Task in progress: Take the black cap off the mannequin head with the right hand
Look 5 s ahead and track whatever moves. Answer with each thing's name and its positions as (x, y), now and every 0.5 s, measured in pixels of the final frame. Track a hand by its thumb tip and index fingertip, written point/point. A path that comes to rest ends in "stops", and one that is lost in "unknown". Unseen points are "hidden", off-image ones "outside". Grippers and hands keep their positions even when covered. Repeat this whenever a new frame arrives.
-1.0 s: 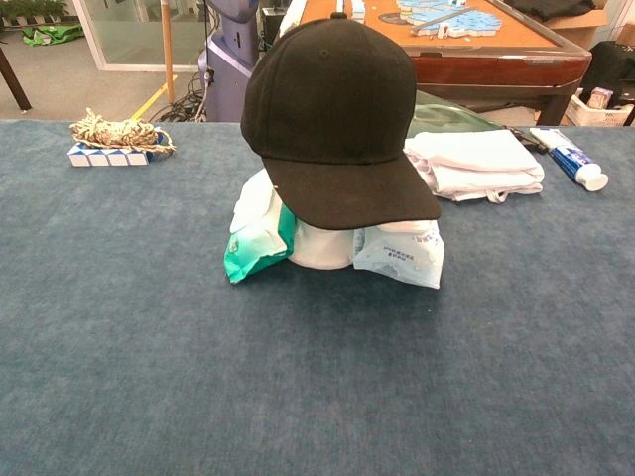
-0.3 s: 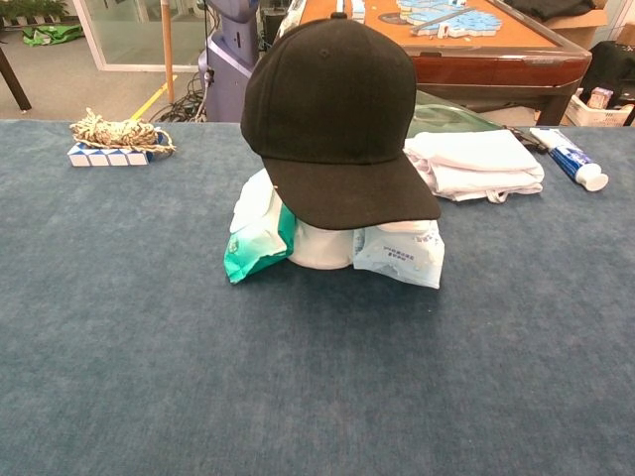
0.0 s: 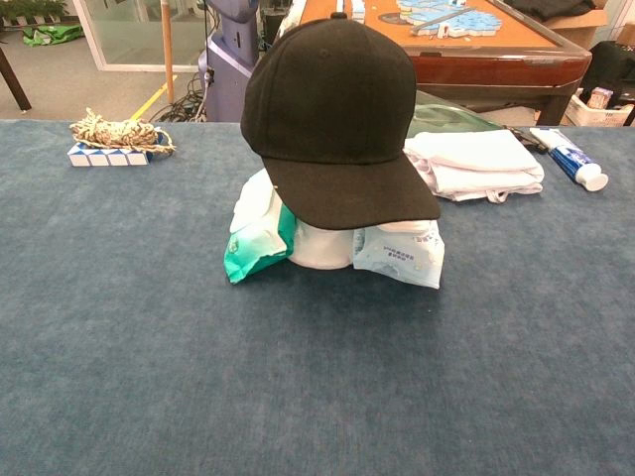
black baseball cap: (335, 123) (335, 123) (335, 123) (335, 123) (335, 119) (336, 110) (336, 106) (334, 88) (338, 63) (353, 33) (398, 19)
right robot hand: outside (565, 209)/(555, 143) (450, 233)/(443, 176) (403, 240)/(395, 185) (380, 221)/(377, 163) (379, 191)/(380, 126) (377, 177)/(386, 124) (377, 150)/(397, 131) (380, 102)/(413, 95) (398, 35)/(435, 28) (447, 5)/(481, 2)

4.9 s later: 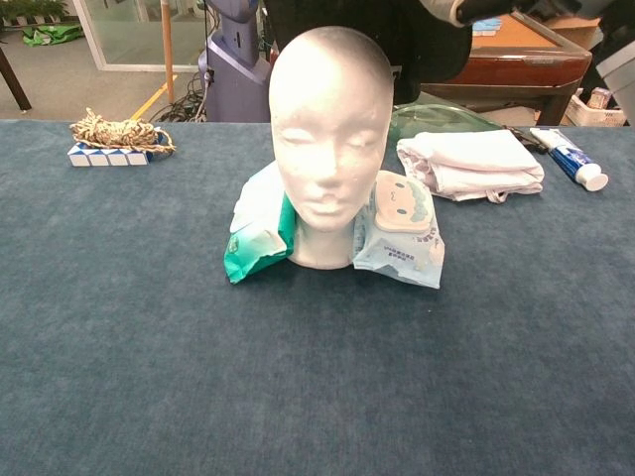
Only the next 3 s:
black baseball cap: (368, 14) (519, 40) (567, 142) (575, 209) (570, 260) (567, 275) (567, 275)
right robot hand: (418, 0)/(451, 0) (562, 26)/(598, 10) (604, 174)/(633, 163) (617, 292)/(593, 230) (613, 361)/(543, 249) (619, 350)/(550, 227) outside

